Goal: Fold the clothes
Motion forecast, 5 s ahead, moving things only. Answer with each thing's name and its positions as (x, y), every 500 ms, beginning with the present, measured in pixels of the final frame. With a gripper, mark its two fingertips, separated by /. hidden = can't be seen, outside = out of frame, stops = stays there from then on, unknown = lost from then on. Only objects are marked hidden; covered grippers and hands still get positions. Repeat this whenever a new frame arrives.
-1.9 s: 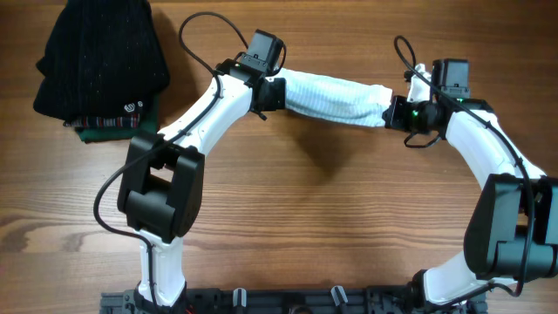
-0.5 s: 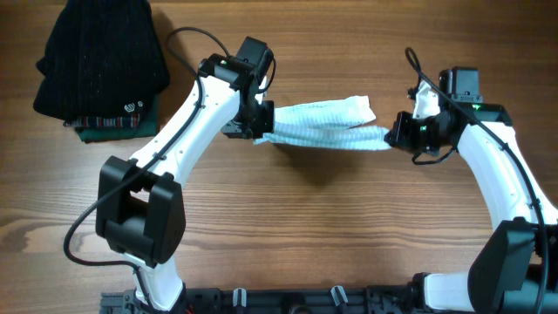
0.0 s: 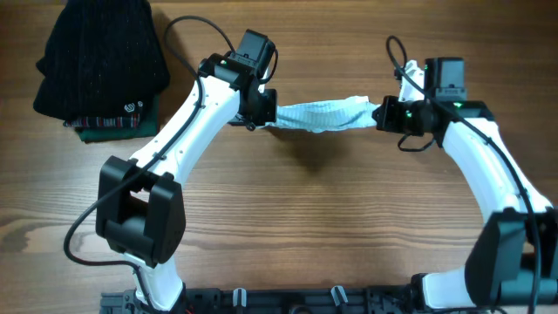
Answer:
light blue striped garment: (321, 115) (315, 117) (309, 113) (307, 113) (284, 110) (275, 110) stops
robot's left gripper: (261, 118)/(261, 118) (255, 118)/(255, 118) (242, 107)/(243, 107) (225, 105)/(255, 103) (203, 101)/(227, 98) (216, 102)/(228, 99) (212, 108)/(235, 106) (210, 92)/(229, 90) (219, 71)/(227, 70) (225, 82)/(226, 82) (226, 95)/(226, 95)
robot's right gripper: (374, 115)/(374, 115) (372, 113)/(372, 114) (370, 114)/(371, 114) (358, 111)/(386, 116) (356, 110)/(385, 115) (355, 97)/(377, 100) (345, 102)/(366, 106) (326, 103)/(348, 107) (319, 114)/(338, 119) (310, 113)/(330, 117) (311, 110)/(328, 113)

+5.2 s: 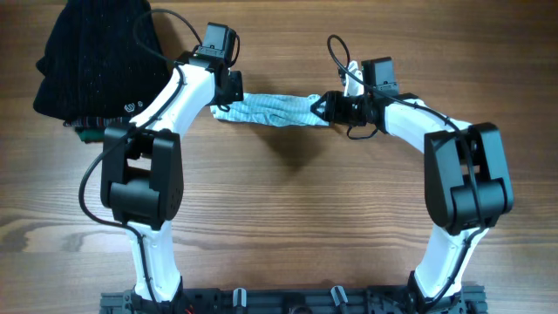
light blue striped garment: (274, 110) (276, 111) (324, 109) (312, 108) (298, 106) (296, 103) (287, 112) stops
robot's left gripper: (226, 95)/(226, 95) (225, 95)/(227, 95) (225, 96)/(228, 96) (223, 87)/(224, 87) (219, 77)/(220, 77) (209, 58)/(211, 58) (207, 58)/(211, 58) (227, 67)/(231, 67) (208, 65)/(214, 64) (187, 67)/(195, 63) (187, 69)/(195, 65)
robot's right gripper: (313, 110)/(324, 112) (327, 117)/(327, 117) (380, 112)/(380, 113) (346, 95)/(347, 95) (299, 96)/(299, 96) (292, 88)/(292, 88) (260, 102)/(289, 93) (289, 97)/(318, 92) (285, 106)/(317, 93) (281, 103)/(309, 88) (273, 115)/(300, 99)

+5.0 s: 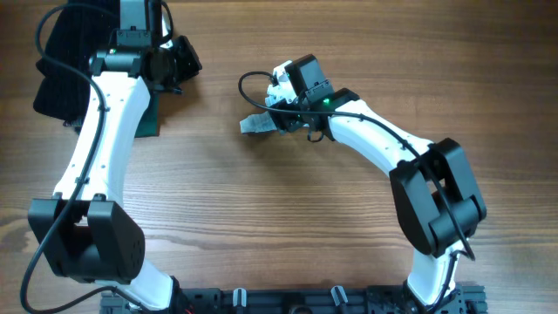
light blue striped garment: (287, 112) (287, 112) (287, 112) (287, 112) (287, 112) (287, 112) (287, 112) (288, 111) (296, 110) (308, 111) (308, 114)
robot's left gripper: (187, 69)/(195, 65) (187, 69)/(195, 66) (187, 70)/(195, 66) (187, 72)/(197, 68) (171, 74)/(184, 67) (149, 76)/(163, 67) (146, 77)/(162, 66) (146, 78)/(162, 68) (146, 79)/(162, 69) (149, 79)/(164, 69) (150, 82)/(166, 72)
robot's right gripper: (273, 115)/(300, 99) (280, 111)/(294, 102) (291, 80)/(292, 80) (301, 90)/(321, 83) (284, 97)/(305, 86) (273, 105)/(295, 92) (273, 108)/(286, 100) (287, 101)/(287, 101) (345, 75)/(346, 75) (378, 94)/(378, 94) (377, 125)/(377, 125)

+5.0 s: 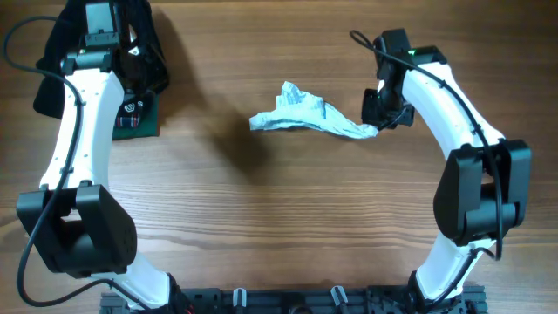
light blue striped garment: (308, 114) (320, 121) (320, 121) (320, 121) (319, 114) (338, 110) (344, 109) stops
robot's left gripper: (150, 82)/(166, 72) (150, 83)/(166, 73) (150, 83)/(166, 73) (150, 83)/(166, 74) (150, 85)/(166, 75) (150, 85)/(166, 75) (151, 84)/(165, 74) (117, 85)/(129, 73) stops
robot's right gripper: (377, 125)/(377, 125) (372, 131)/(388, 135) (373, 127)/(373, 127) (369, 142)/(369, 142) (374, 118)/(375, 118) (377, 103)/(403, 104) (355, 81)/(390, 76) (298, 113)/(324, 93) (284, 123)/(302, 99) (283, 131)/(297, 108) (276, 131)/(285, 111)

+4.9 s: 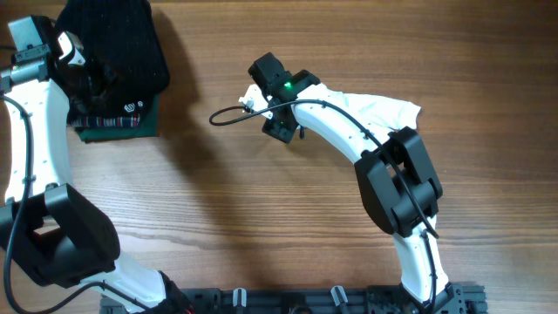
light blue striped garment: (344, 109) (344, 109) (344, 109) (344, 109) (346, 109) (348, 108) (350, 109) (353, 112) stops
robot's left gripper: (115, 88)/(126, 76) (115, 88)/(126, 76) (114, 88)/(125, 76) (114, 88)/(125, 76) (114, 88)/(125, 76) (114, 88)/(125, 76) (114, 88)/(125, 76) (113, 87)/(124, 75) (113, 87)/(124, 74) (121, 81)/(134, 70) (215, 72)/(218, 72)
robot's right gripper: (277, 133)/(286, 112) (277, 130)/(285, 113) (281, 127)/(283, 122) (278, 111)/(278, 111) (297, 92)/(298, 91) (326, 79)/(327, 79) (364, 81)/(364, 81) (397, 95)/(398, 96) (396, 97)/(405, 105) (381, 92)/(397, 99) (374, 114)/(374, 114)

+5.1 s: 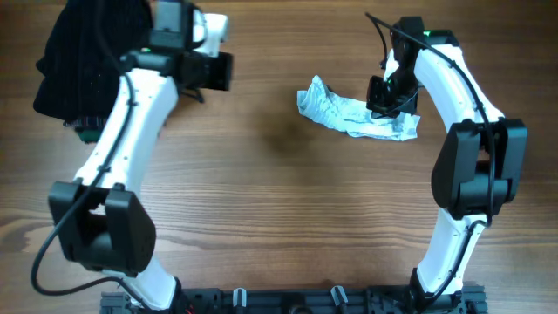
light blue striped garment: (356, 114) (356, 114) (359, 115) (365, 116) (369, 117) (370, 117) (370, 117) (368, 115) (365, 112) (362, 108) (360, 106)
robot's left gripper: (233, 72)/(233, 72) (282, 77)/(282, 77) (317, 98)/(317, 98) (337, 111)/(337, 111) (346, 126)/(346, 126) (347, 127)/(347, 127) (343, 106)/(343, 106) (341, 90)/(341, 90) (328, 91)/(328, 91) (319, 95)/(319, 95) (314, 96)/(314, 96)
robot's right gripper: (374, 117)/(374, 117) (390, 121)/(390, 121) (411, 126)/(411, 126) (412, 123)/(412, 123) (412, 122)/(412, 122) (412, 121)/(412, 122) (412, 121)/(412, 121) (412, 119)/(412, 119) (412, 119)/(412, 119) (415, 99)/(415, 100) (424, 113)/(424, 113)

